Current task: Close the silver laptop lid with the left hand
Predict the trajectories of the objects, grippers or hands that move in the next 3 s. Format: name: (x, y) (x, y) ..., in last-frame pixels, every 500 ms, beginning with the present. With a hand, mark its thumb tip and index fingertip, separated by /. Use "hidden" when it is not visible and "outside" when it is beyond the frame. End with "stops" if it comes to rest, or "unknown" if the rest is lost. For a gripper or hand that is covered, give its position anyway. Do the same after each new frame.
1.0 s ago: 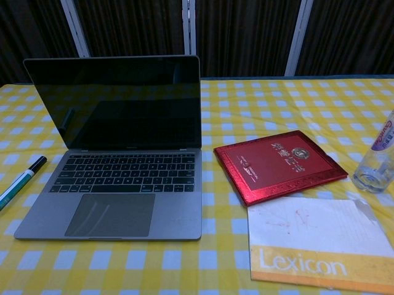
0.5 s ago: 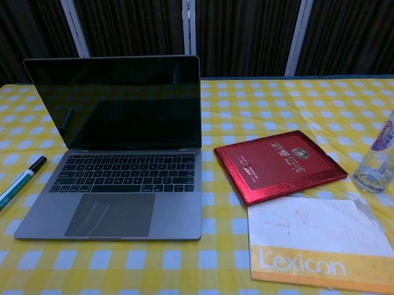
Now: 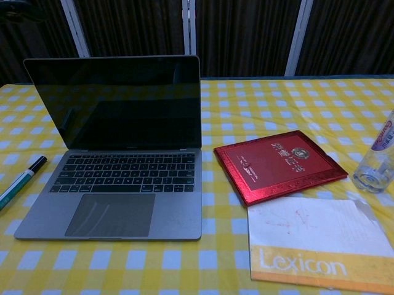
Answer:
silver laptop: (119, 149) (119, 149) (119, 149) (116, 153) (115, 175) (114, 194) (114, 195)
left robot hand: (4, 25)/(46, 18) (69, 45)/(108, 37) (70, 50)/(107, 56) (54, 61)/(95, 68) (39, 96)/(89, 112) (38, 139)/(87, 153) (54, 177)/(96, 189)

